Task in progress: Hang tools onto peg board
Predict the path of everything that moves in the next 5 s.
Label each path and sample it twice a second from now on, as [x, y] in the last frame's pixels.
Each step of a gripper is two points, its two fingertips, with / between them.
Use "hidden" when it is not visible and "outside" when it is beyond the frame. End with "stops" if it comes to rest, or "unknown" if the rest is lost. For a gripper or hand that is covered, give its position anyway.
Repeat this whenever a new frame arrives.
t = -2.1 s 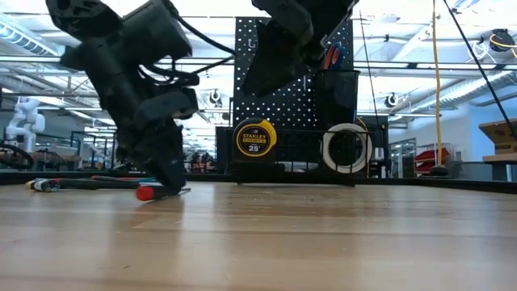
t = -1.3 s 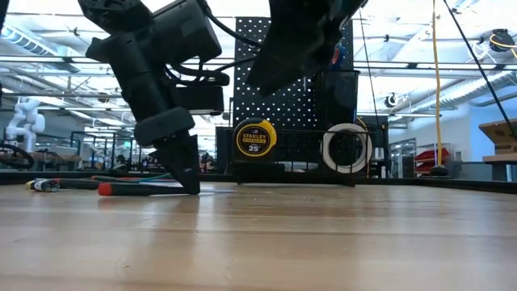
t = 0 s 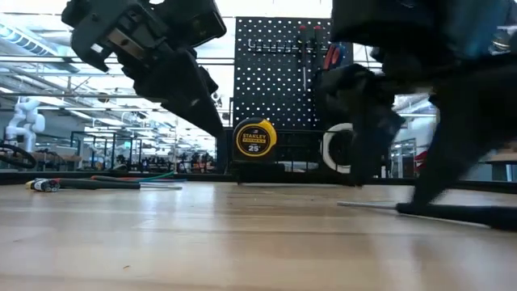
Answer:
black screwdriver with red cap: [447, 213] [450, 204] [439, 191] [419, 149] [399, 106] [391, 132] [371, 124] [358, 124] [331, 114] [273, 39] hidden
robot's left gripper: [223, 131]/[222, 131] [214, 131]/[213, 131] [220, 127]/[219, 126] [294, 64]/[293, 62] [382, 27]/[383, 30] [364, 88]/[359, 116] [349, 122]/[345, 144] [341, 138]/[340, 142] [308, 140]/[306, 142] [248, 76]/[246, 76] outside
robot's right gripper: [407, 226]/[354, 201] [461, 159]/[435, 154] outside/[493, 232] outside [489, 134]/[483, 137] [458, 169]/[453, 170] [426, 153]/[422, 155] [419, 151]/[415, 153] [465, 138]/[422, 155] [383, 84]/[358, 111] outside

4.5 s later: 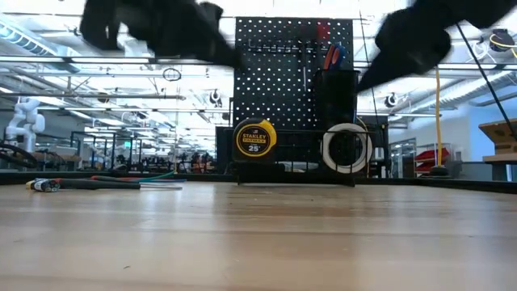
black screwdriver with red cap: [273, 39] hidden hidden hidden hidden hidden [292, 23] [289, 43] [289, 50] [288, 56] [288, 56]
robot's left gripper: [248, 76]/[246, 76] outside outside outside [243, 2]/outside [236, 65]/[240, 61] [238, 70]/[243, 67] [237, 76]/[242, 74] [238, 76]/[242, 74] [238, 77]/[242, 75] [209, 138]/[205, 141]
robot's right gripper: [383, 84]/[358, 111] outside outside outside outside outside [284, 3]/[286, 4] [285, 23]/[287, 23] [282, 27]/[287, 29] [281, 20]/[293, 24] outside

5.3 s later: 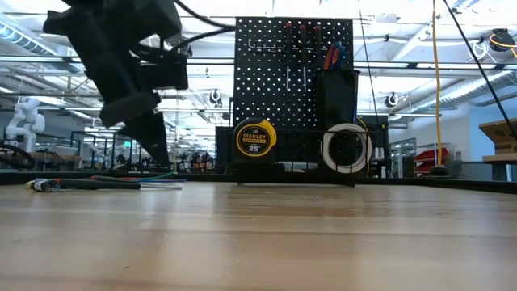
black screwdriver with red cap: [115, 185] [115, 185] [115, 185] [118, 185] [134, 155] [163, 78] [193, 2] [225, 3] [238, 4] [240, 5] [246, 14]
robot's left gripper: [167, 160]/[167, 165] [128, 166]/[127, 174] [102, 170]/[101, 175] [102, 191]/[101, 196] [130, 181]/[129, 181] outside outside outside outside outside [253, 1]/outside
robot's right gripper: outside [308, 36]/[304, 53] [323, 77]/[317, 97] [316, 43]/[309, 67] [327, 20]/[317, 52] outside outside outside outside outside outside

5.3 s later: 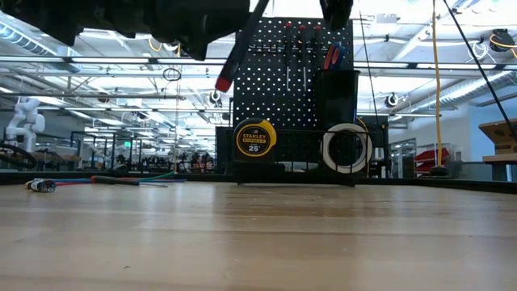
black screwdriver with red cap: [252, 24] [246, 34] [251, 51] [252, 47] [257, 24] [259, 6] hidden [249, 1] [257, 4] [269, 5] [281, 7]
robot's left gripper: [253, 13]/[249, 1] [285, 23]/[284, 9] [283, 27]/[282, 23] [282, 21]/[282, 19] outside outside outside outside outside [289, 23]/[291, 3] [237, 46]/[237, 31]
robot's right gripper: outside outside [254, 3]/[254, 3] outside outside [272, 4]/outside [268, 38]/outside [260, 48]/outside [249, 43]/[235, 19] [244, 21]/[240, 12] outside

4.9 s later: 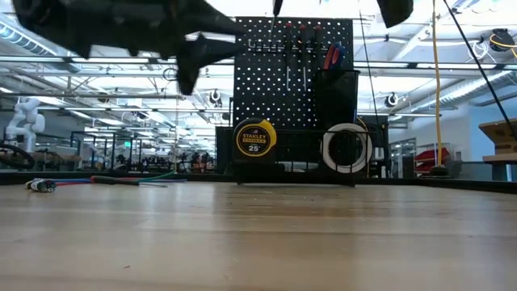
black screwdriver with red cap: [277, 5] [283, 17] [250, 6] [254, 6] [268, 13] [273, 34] [275, 38] [275, 45] [274, 53] [274, 57] [274, 57]
robot's left gripper: [248, 42]/[248, 25] [217, 23]/[212, 8] outside outside outside outside outside outside outside outside [176, 56]/[176, 51]
robot's right gripper: outside outside outside outside [266, 3]/[268, 5] [268, 22]/[271, 24] [273, 23]/[276, 24] [267, 31]/[270, 32] [262, 35]/[269, 37] [268, 13]/[276, 16] outside

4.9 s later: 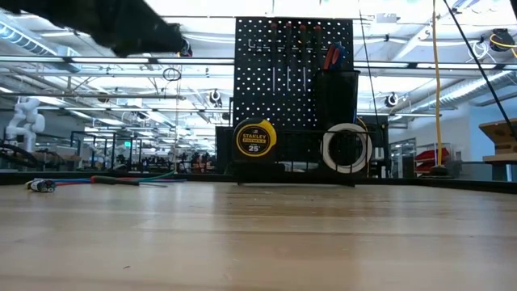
black screwdriver with red cap: [128, 181] [128, 181] [128, 181] [128, 181] [128, 181] [128, 181] [128, 181] [128, 181] [123, 182] [201, 78] hidden
robot's left gripper: [185, 43]/[186, 37] [133, 117]/[138, 117] [132, 144]/[136, 147] [148, 135]/[142, 138] [126, 145]/[119, 147] [116, 166]/[108, 168] [121, 173]/[114, 176] [114, 191]/[103, 195] [104, 191]/[102, 192] [189, 91]/[188, 88] outside
robot's right gripper: outside [278, 3]/[280, 10] [194, 45]/[198, 54] [195, 99]/[200, 110] [261, 140]/[253, 151] [300, 175]/[282, 175] [282, 171]/[266, 170] [293, 163]/[272, 167] [310, 175]/[290, 179] [315, 69]/[305, 76] outside

